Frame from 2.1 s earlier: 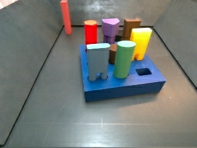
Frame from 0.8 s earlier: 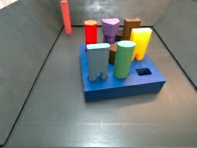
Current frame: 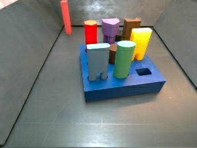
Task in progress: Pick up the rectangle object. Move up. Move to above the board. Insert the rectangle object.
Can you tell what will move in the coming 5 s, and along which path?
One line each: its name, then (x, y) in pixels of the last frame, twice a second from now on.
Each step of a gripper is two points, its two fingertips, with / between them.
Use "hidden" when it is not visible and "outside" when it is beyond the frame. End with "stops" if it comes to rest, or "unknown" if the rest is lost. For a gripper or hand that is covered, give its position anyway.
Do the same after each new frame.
red rectangular block: (66, 17) (66, 17) (66, 17) (66, 17) (66, 18) (66, 15) (66, 9) (67, 4) (67, 0) (66, 0) hidden
gripper: (76, 0)/outside (74, 9)/(57, 8) (74, 12)/(58, 12) (70, 12)/(62, 12) (70, 12)/(63, 12) (70, 9)/(63, 9) (70, 3)/(62, 3) outside outside outside outside

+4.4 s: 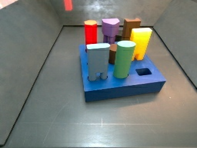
red rectangular block: (66, 0) hidden hidden hidden hidden hidden hidden (95, 0) (101, 0) (108, 0) (116, 0)

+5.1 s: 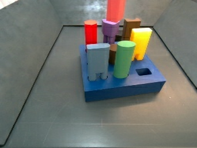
red rectangular block: (117, 0) (124, 0) (132, 0) (139, 0) (143, 9) (147, 18) (152, 27) (153, 36) (154, 44) (154, 47) (150, 50)
gripper: outside outside outside outside outside (158, 7)/(147, 3) (162, 23)/(152, 17) (162, 34)/(154, 27) (165, 44)/(157, 37) (165, 44)/(157, 37) (158, 47)/(149, 40)

